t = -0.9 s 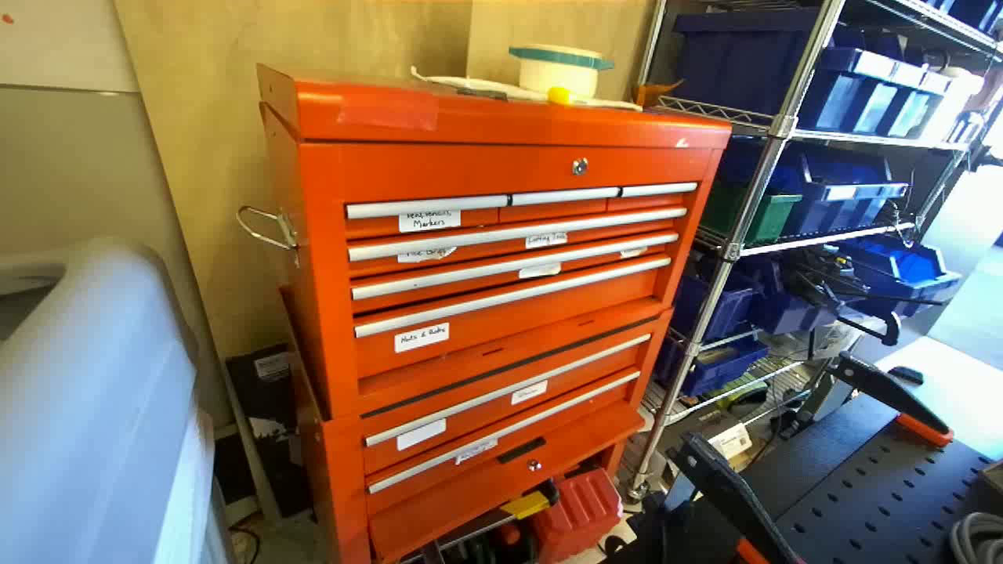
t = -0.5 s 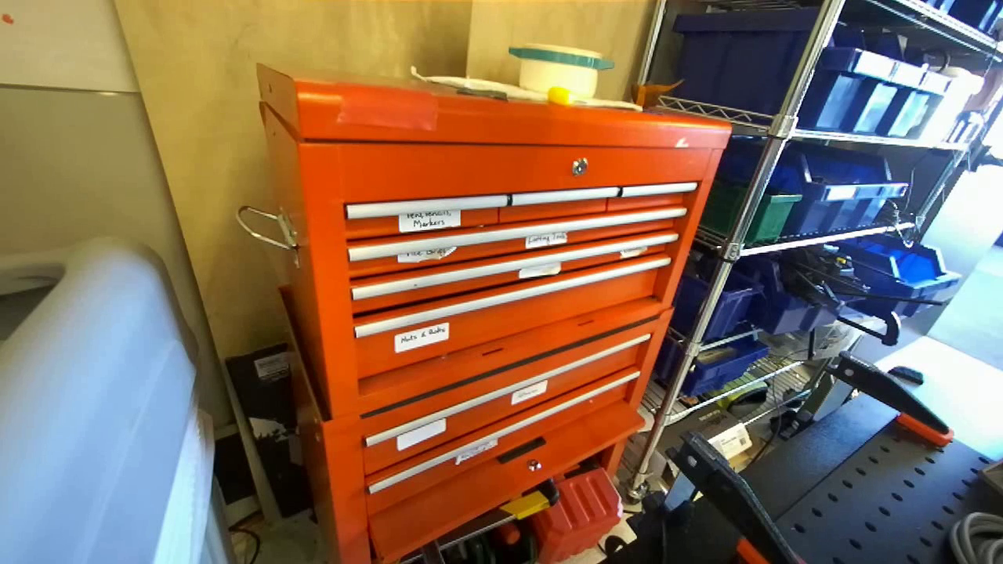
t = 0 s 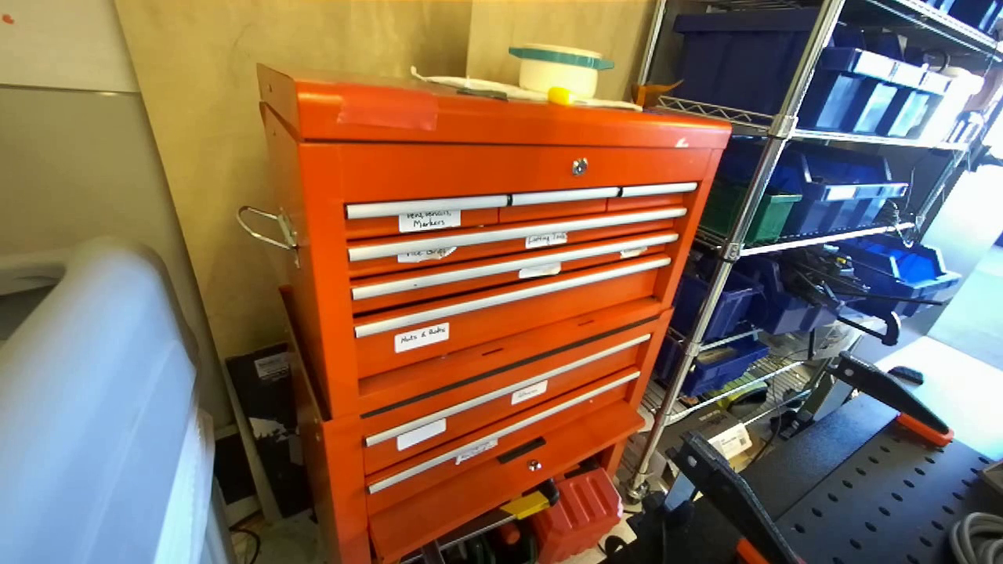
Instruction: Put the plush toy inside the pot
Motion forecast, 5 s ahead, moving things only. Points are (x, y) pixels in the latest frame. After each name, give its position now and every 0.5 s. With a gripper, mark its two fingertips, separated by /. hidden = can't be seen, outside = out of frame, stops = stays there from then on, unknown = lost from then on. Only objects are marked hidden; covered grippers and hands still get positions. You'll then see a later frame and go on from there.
orange-brown plush toy: (654, 96) (654, 96) (654, 96) (654, 96) (654, 96) (654, 96) (654, 96) (654, 96) (653, 96) (655, 84) (655, 41)
black robot gripper: outside outside outside outside outside outside (664, 52)/(721, 64) (646, 62)/(697, 74) (641, 99)/(674, 110) (647, 87)/(663, 94) (646, 43)/(663, 49)

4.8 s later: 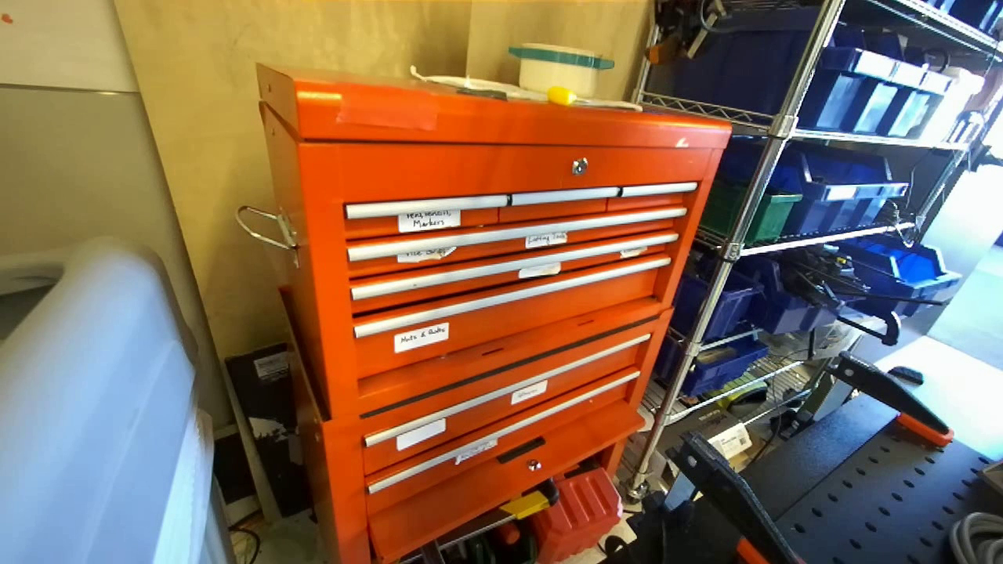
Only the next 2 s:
orange-brown plush toy: (666, 50) (638, 27) (608, 11) (581, 41) hidden
black robot gripper: (657, 52)/(674, 58) (630, 30)/(648, 35) (603, 16)/(621, 21) (576, 42)/(596, 50) (564, 33)/(592, 52)

